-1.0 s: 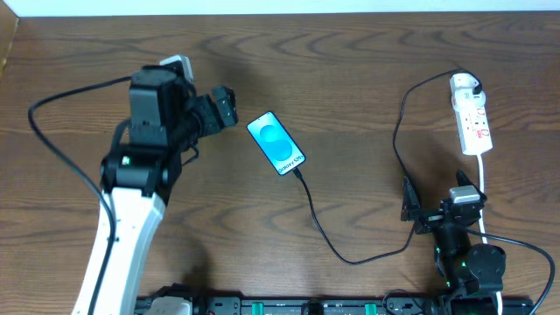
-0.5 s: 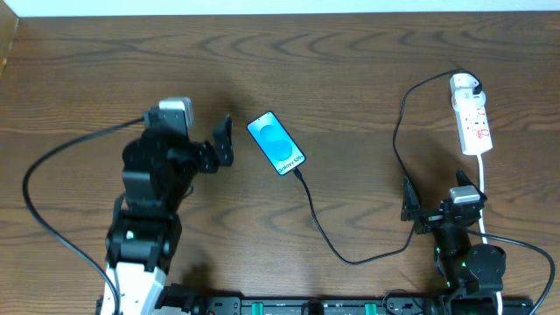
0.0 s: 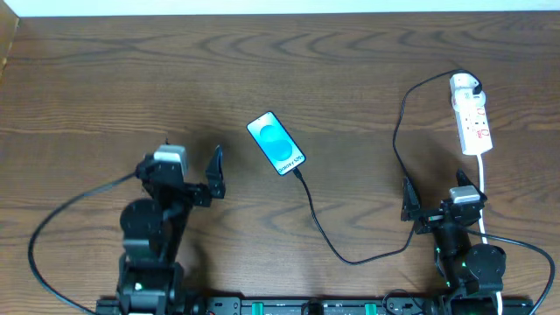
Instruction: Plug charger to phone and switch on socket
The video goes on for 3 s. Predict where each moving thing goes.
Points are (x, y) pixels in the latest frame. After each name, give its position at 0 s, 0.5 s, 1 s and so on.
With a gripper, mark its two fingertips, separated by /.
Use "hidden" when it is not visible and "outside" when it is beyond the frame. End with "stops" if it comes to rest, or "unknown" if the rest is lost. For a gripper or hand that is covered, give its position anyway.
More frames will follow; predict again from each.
robot's left gripper: (171, 146)/(219, 150) (173, 169)/(219, 174) (172, 175)/(218, 179) stops

